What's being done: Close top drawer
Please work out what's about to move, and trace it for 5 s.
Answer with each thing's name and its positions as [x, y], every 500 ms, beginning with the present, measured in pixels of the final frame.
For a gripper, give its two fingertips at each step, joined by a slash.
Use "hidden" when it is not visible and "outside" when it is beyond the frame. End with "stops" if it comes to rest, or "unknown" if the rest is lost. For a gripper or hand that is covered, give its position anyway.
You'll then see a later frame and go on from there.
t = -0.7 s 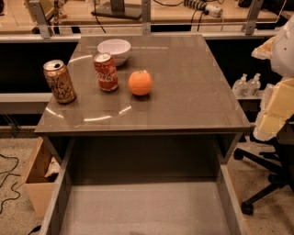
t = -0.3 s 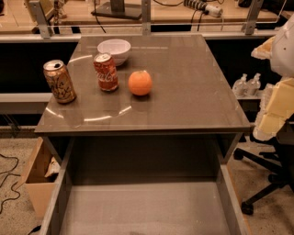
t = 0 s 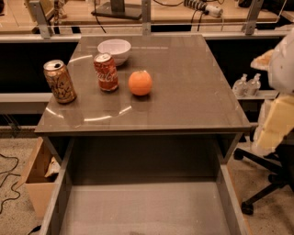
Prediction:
gray top drawer: [144, 197] [144, 197] [144, 197] [144, 197] [144, 197] [144, 197] [144, 197] [144, 197] [144, 195] [144, 183] [144, 175]
robot gripper with yellow fingers: [251, 65]/[255, 151] [252, 96]/[256, 196] [245, 144]/[249, 222] [237, 182]/[243, 233] outside outside outside outside outside [205, 213]/[201, 229] [202, 202]/[197, 216]

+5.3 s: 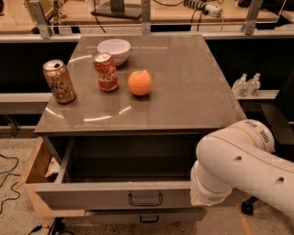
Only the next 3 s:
gray top drawer: [143, 169] [143, 163] [143, 159] [143, 155] stops
robot gripper with yellow fingers: [198, 191]/[194, 203] [195, 179]/[190, 192] [196, 171]/[192, 182] [198, 162]/[194, 173] [197, 157]/[192, 167] [190, 158]/[185, 168] [184, 161]/[180, 171]

